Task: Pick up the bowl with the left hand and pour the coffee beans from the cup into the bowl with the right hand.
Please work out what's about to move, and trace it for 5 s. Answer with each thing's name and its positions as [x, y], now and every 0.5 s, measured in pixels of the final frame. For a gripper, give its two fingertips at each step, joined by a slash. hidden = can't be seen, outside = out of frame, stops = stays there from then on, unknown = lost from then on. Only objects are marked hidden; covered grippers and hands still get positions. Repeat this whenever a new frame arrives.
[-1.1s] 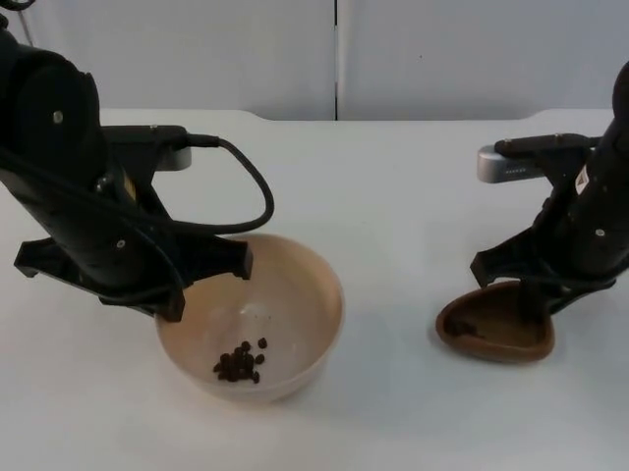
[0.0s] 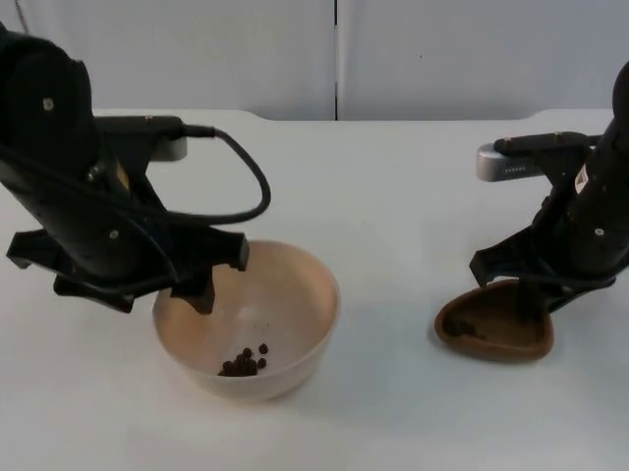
robot's left gripper: [142, 302]/[205, 303] [107, 146]/[179, 141] outside outside outside outside outside outside outside outside outside
robot's right gripper: [522, 311]/[536, 309] [500, 264]/[561, 256] [602, 6]/outside outside outside outside outside outside outside outside outside

